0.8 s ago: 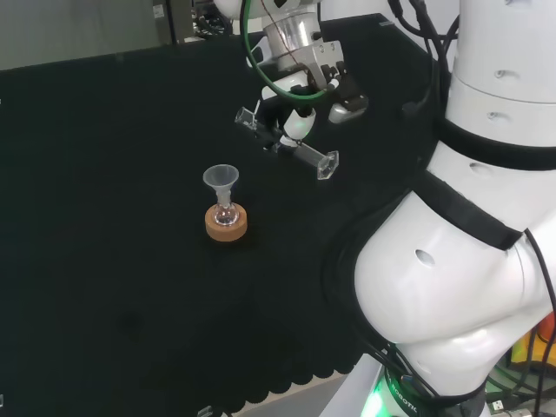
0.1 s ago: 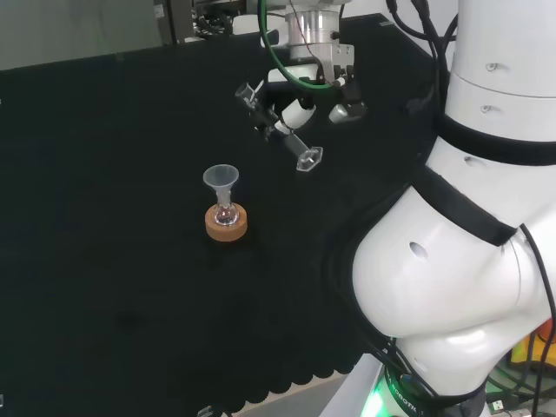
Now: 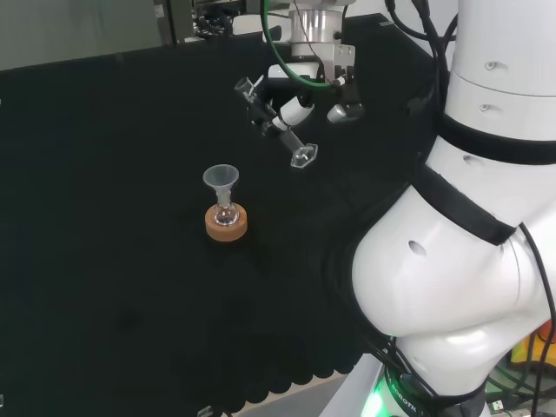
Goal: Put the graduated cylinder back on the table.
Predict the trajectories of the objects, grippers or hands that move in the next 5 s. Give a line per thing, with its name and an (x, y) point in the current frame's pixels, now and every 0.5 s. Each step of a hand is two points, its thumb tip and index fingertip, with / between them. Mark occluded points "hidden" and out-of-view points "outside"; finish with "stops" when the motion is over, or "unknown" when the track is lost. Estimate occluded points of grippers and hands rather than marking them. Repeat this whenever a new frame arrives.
glass graduated cylinder: (275, 124) (266, 117) (258, 119) (253, 122) (249, 126) (249, 131) stops
robot hand: (264, 124)/(251, 103) (257, 119)/(246, 97) (250, 122)/(242, 100) (246, 126)/(238, 104) (242, 131)/(235, 108) (242, 137)/(236, 115) stops

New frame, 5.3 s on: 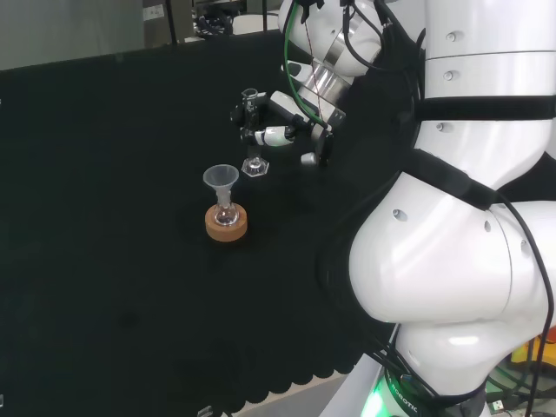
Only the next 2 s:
robot hand: (246, 136)/(235, 114) (250, 128)/(239, 101) (254, 120)/(243, 88) (262, 107)/(253, 69) (274, 90)/(268, 47)

